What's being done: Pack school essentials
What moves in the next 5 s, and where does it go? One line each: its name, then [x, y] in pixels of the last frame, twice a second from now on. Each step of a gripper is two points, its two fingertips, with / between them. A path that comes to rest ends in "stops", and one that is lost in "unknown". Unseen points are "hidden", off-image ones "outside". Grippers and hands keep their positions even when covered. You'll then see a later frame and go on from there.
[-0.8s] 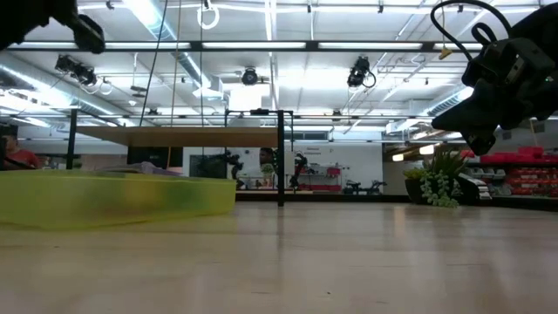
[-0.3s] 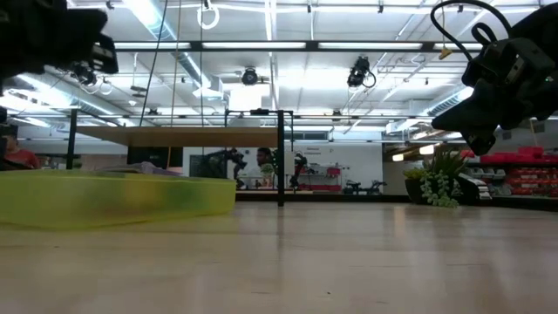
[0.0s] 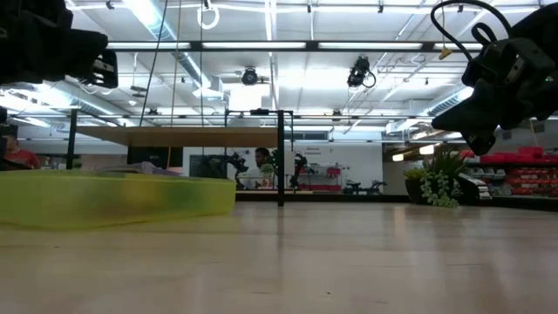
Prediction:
right gripper: [432, 124]/[479, 154] [432, 124]/[479, 154] [426, 120]/[452, 98] [437, 114]/[450, 92] [449, 113]/[450, 91] stops

